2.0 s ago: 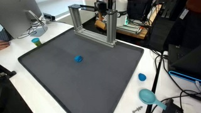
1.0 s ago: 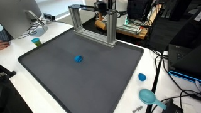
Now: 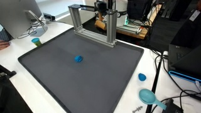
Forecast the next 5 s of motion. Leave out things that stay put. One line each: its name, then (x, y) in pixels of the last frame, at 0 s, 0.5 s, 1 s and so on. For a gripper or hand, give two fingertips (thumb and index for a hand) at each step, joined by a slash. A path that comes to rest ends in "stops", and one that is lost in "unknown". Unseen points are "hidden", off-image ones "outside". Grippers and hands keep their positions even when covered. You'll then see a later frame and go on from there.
wooden roller with black grip block: (101, 17) (101, 17) (101, 17) (101, 17) (101, 17) (101, 17) (99, 16) (90, 17) (83, 24) (80, 35) (78, 45)
gripper: outside outside outside/(101, 0) (96, 1)/(102, 3) (96, 3)/(102, 7) (98, 6)/(101, 8) (97, 6)/(100, 8) (85, 1)/(89, 1) (79, 16)/(84, 17) (76, 23)/(81, 25) (74, 36)/(79, 38)

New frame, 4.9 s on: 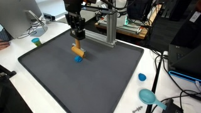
wooden roller with black grip block: (78, 44) (77, 49) (78, 50) (78, 51) (77, 52) (77, 53) (75, 54) (75, 54) (72, 58) (68, 58) (65, 52)
blue play dough lump: (79, 59) (78, 59) (77, 60) (77, 60) (77, 60) (77, 61) (76, 61) (76, 61) (75, 61) (75, 61) (77, 60)
human hand on the right: outside (189, 0)/(186, 1) (186, 1)/(182, 3) (183, 1)/(178, 4) (182, 1)/(177, 3) (186, 1)/(182, 3) (188, 1)/(183, 4) (187, 3)/(181, 8) outside outside outside
gripper: (75, 34)/(79, 36) (74, 39)/(78, 42) (75, 41)/(79, 44) (75, 42)/(78, 45) (73, 42)/(76, 45) (74, 42)/(76, 45) (72, 43)/(74, 46) (72, 44)/(76, 46) (69, 48)/(74, 51) (64, 48)/(67, 50) (65, 40)/(70, 42)

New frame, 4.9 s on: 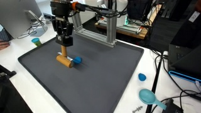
wooden roller with black grip block: (64, 53) (68, 49) (72, 46) (73, 40) (73, 41) (71, 45) (73, 49) (74, 52) stops
human hand on the right: outside outside outside outside outside outside outside outside (196, 1)/(192, 2) (191, 0)/(186, 2) (186, 0)/(182, 1)
gripper: (61, 41)/(66, 43) (70, 40)/(76, 41) (69, 39)/(76, 40) (67, 32)/(74, 31) (66, 35)/(74, 32) (65, 38)/(72, 36) (68, 43)/(74, 39) (70, 46)/(75, 42) (72, 47)/(77, 43) (73, 48)/(78, 44) (70, 46)/(76, 43)

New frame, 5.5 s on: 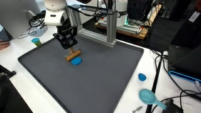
wooden roller with black grip block: (71, 50) (67, 42) (73, 41) (74, 46) (73, 51) (71, 55) (71, 55) (71, 55) (71, 54) (70, 54) (66, 55)
gripper: (67, 45)/(73, 42) (61, 36)/(68, 33) (67, 34)/(74, 31) (68, 40)/(75, 38) (66, 43)/(73, 41) (65, 48)/(72, 46) (66, 48)/(73, 48) (66, 48)/(73, 47) (65, 47)/(72, 47) (64, 47)/(71, 46) (60, 49)/(67, 49)

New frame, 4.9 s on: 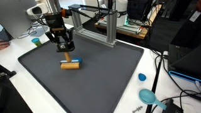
wooden roller with black grip block: (68, 56) (66, 53) (71, 52) (71, 51) (72, 51) (72, 49) (72, 47) (71, 46) (73, 48) (72, 49) (72, 53)
gripper: (62, 49)/(69, 48) (60, 43)/(67, 43) (65, 44)/(72, 44) (66, 44)/(72, 44) (66, 44)/(72, 44) (67, 43)/(73, 43) (70, 41)/(76, 41) (64, 39)/(71, 39) (67, 42)/(73, 41) (66, 43)/(73, 43) (66, 46)/(73, 45)

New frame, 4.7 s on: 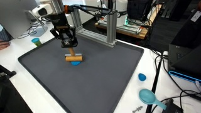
wooden roller with black grip block: (72, 51) (72, 55) (66, 52) (65, 44) (73, 45) (77, 48) (76, 50) (77, 52) (77, 52) (76, 52) (75, 52)
human hand on the left: (4, 41)/(9, 43) (4, 41)/(9, 43) (4, 41)/(9, 43) outside outside (1, 31)/(3, 33) (1, 32)/(3, 34) (1, 32)/(4, 34) (1, 31)/(4, 34) outside outside
gripper: (66, 45)/(73, 44) (66, 49)/(73, 48) (60, 45)/(67, 45) (55, 34)/(64, 32) (73, 39)/(78, 35) (71, 42)/(77, 38) (71, 45)/(77, 41) (73, 46)/(78, 42) (73, 47)/(77, 43) (71, 47)/(76, 43) (70, 47)/(75, 43)

